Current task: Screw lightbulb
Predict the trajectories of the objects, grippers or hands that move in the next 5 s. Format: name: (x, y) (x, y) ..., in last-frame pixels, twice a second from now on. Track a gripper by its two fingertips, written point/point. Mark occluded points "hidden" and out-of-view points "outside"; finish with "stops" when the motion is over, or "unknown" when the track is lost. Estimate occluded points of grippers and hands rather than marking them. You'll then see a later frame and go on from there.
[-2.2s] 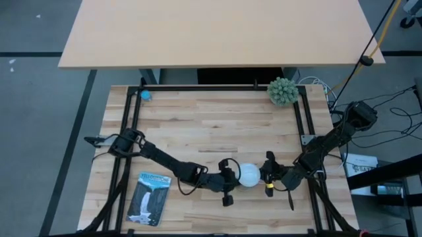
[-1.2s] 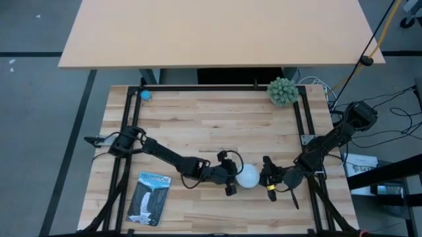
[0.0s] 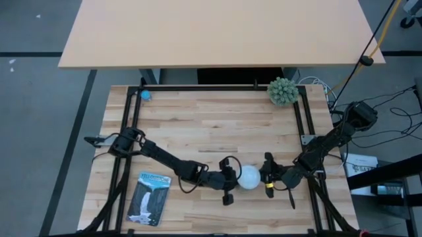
robot's left gripper: (244, 180)/(244, 180) (242, 175)/(242, 175) (241, 176)/(241, 176) (242, 181)/(242, 181) (242, 179)/(242, 179) (242, 175)/(242, 175) (236, 176)/(236, 176) (230, 178)/(230, 178) (231, 165)/(231, 165) (222, 154)/(222, 154) (218, 172)/(218, 172)
robot's right gripper: (249, 177)/(249, 177) (250, 181)/(250, 181) (252, 182)/(252, 182) (250, 175)/(250, 175) (250, 181)/(250, 181) (250, 183)/(250, 183) (261, 183)/(261, 183) (267, 183)/(267, 183) (273, 171)/(273, 171) (270, 170)/(270, 170) (264, 180)/(264, 180)

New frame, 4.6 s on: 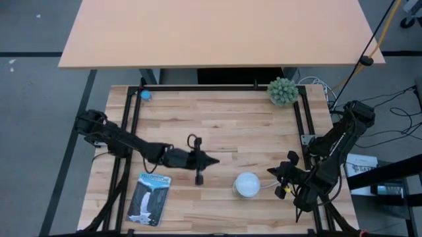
robot's left gripper: (220, 160)/(220, 160) (218, 174)/(218, 174) (224, 180)/(224, 184) (225, 176)/(225, 179) (236, 183)/(236, 187) (233, 187)/(233, 191) (238, 187)/(237, 191) stops
robot's right gripper: (268, 170)/(268, 170) (263, 181)/(263, 181) (262, 183)/(262, 183) (258, 186)/(260, 181) (255, 191)/(257, 186) (255, 191)/(256, 186) (254, 192)/(255, 188) (253, 193)/(254, 189) (248, 191)/(248, 191) (251, 183)/(251, 183) (257, 176)/(257, 176)

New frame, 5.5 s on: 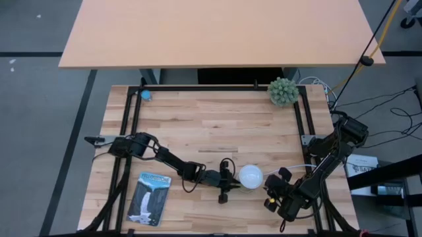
robot's left gripper: (238, 185)/(238, 188) (238, 185)/(238, 188) (238, 185)/(238, 188) (238, 182)/(239, 186) (237, 179)/(237, 183) (238, 169)/(239, 172) (235, 169)/(235, 172) (236, 172)/(236, 175) (236, 169)/(236, 172) (237, 166)/(237, 169) (241, 164)/(241, 166)
robot's right gripper: (264, 188)/(264, 186) (254, 183)/(257, 177) (246, 187)/(251, 177) (243, 178)/(248, 171) (244, 181)/(247, 175) (245, 187)/(246, 180) (244, 179)/(247, 172) (243, 181)/(249, 167) (256, 181)/(262, 168) (255, 182)/(255, 182) (249, 178)/(249, 178)

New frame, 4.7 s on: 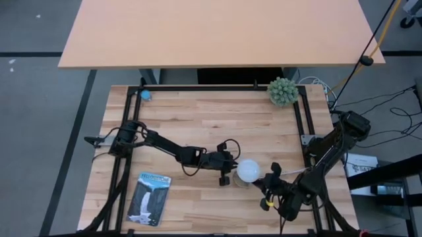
robot's left gripper: (238, 164)/(238, 166) (242, 165)/(242, 167) (241, 174)/(241, 176) (243, 163)/(243, 165) (243, 171)/(243, 173) (239, 175)/(239, 177) (243, 166)/(243, 168) (242, 175)/(242, 177) (241, 175)/(241, 177) (242, 166)/(242, 168) (243, 176)/(242, 178)
robot's right gripper: (252, 182)/(252, 181) (249, 177)/(249, 177) (250, 176)/(250, 176) (249, 177)/(249, 177) (249, 174)/(249, 174) (254, 173)/(254, 173) (250, 177)/(250, 177) (251, 172)/(251, 172) (253, 172)/(253, 172) (251, 180)/(251, 180) (251, 177)/(251, 177)

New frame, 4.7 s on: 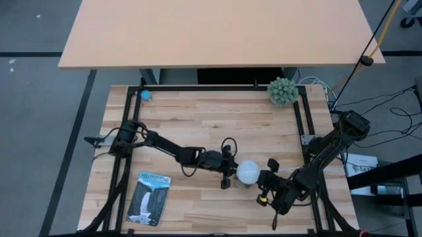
robot's left gripper: (243, 169)/(243, 171) (241, 183)/(241, 186) (238, 173)/(238, 175) (243, 173)/(243, 176) (240, 188)/(240, 190) (239, 180)/(239, 183) (239, 180)/(238, 185) (243, 174)/(242, 186) (244, 170)/(245, 182) stops

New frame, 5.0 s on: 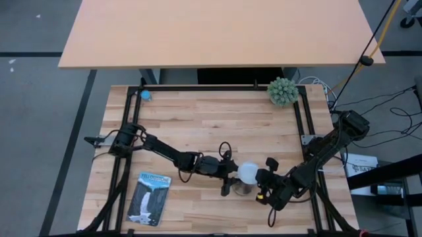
white lightbulb: (249, 173) (248, 175) (248, 177) (247, 177) (247, 177) (247, 181) (248, 182) (248, 178) (243, 159) (233, 151) (220, 145)
robot's left gripper: (246, 172)/(246, 180) (241, 176)/(241, 184) (241, 170)/(241, 178) (244, 164)/(244, 171) (244, 170)/(244, 175) (242, 176)/(242, 181) (243, 171)/(243, 177) (243, 177)/(243, 183) (242, 178)/(241, 183) (240, 176)/(240, 181) (237, 169)/(237, 175)
robot's right gripper: (251, 178)/(251, 178) (255, 179)/(255, 179) (256, 185)/(256, 185) (249, 184)/(249, 184) (249, 181)/(249, 181) (251, 178)/(251, 178) (249, 192)/(249, 192) (251, 181)/(251, 181) (260, 176)/(260, 176) stops

